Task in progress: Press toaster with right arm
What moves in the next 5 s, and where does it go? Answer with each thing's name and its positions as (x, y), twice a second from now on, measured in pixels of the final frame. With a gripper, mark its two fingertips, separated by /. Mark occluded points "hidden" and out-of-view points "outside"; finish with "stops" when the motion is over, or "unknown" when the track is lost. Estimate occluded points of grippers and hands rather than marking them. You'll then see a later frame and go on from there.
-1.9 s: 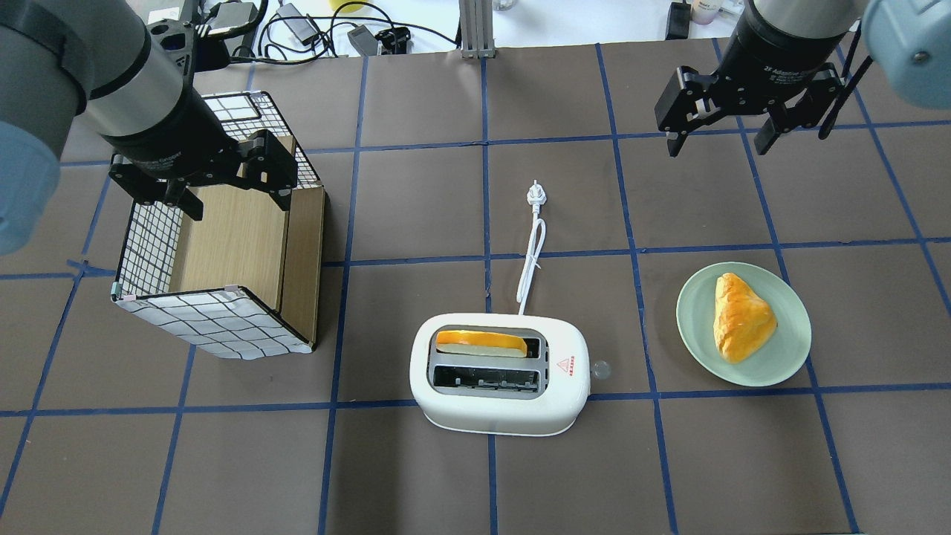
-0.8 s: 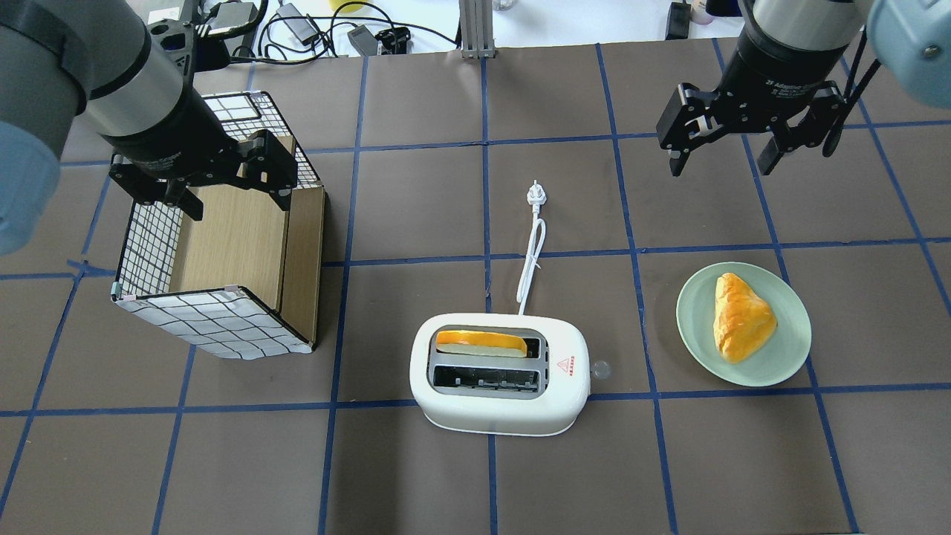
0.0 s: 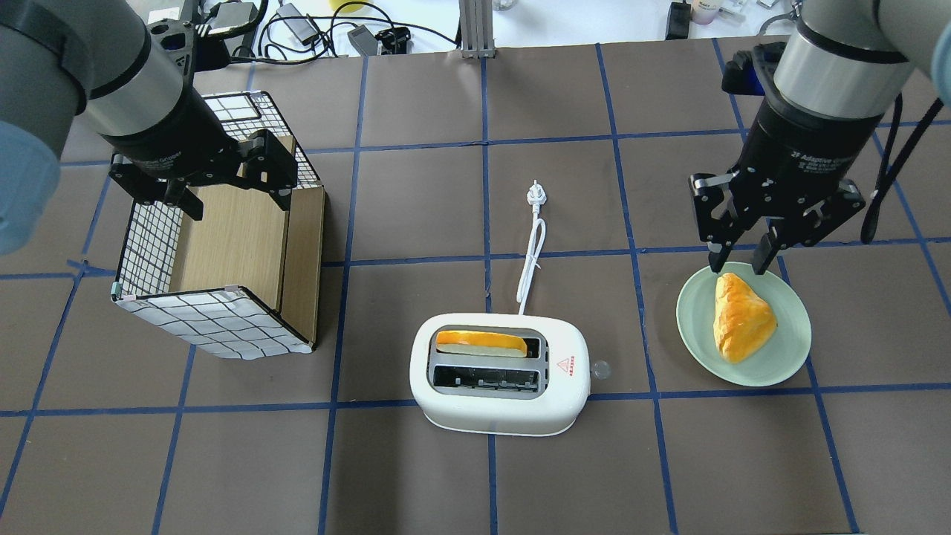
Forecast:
robot's right gripper: (715, 277)/(754, 279) (714, 329)/(714, 329) (670, 354)/(670, 354) (636, 360)/(637, 361) (618, 354)/(618, 354) (610, 368)/(611, 369) (606, 375)/(606, 375) (603, 378)/(603, 379) (602, 378)/(602, 378) (600, 386)/(600, 386) (603, 377)/(603, 377)

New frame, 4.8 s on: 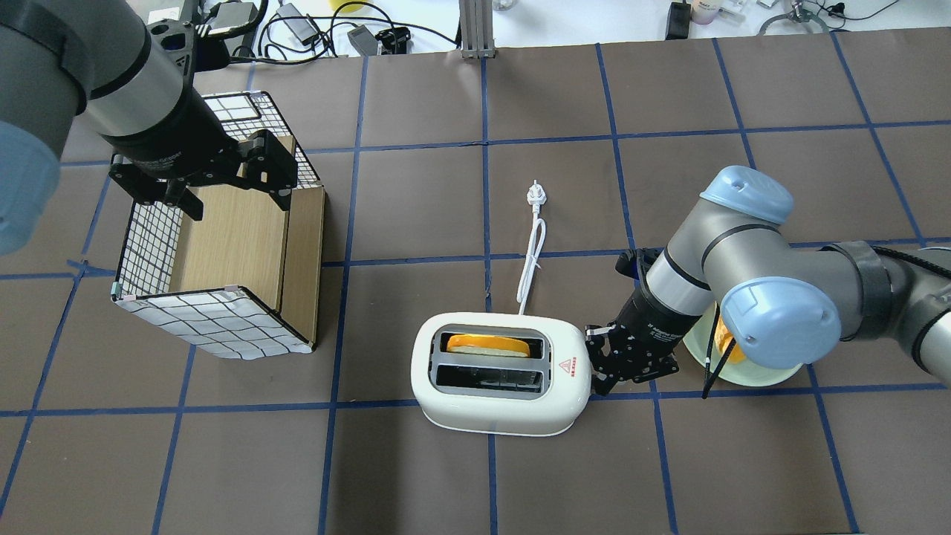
robot's right gripper: (601, 388)/(601, 388) (609, 338)/(609, 338) (624, 282)/(627, 283) (655, 210)/(677, 216) (651, 163)/(722, 164) (676, 137)/(755, 129) (683, 119)/(763, 110) (662, 133)/(742, 127) (647, 136)/(723, 133) (654, 135)/(730, 132) (661, 138)/(737, 135)

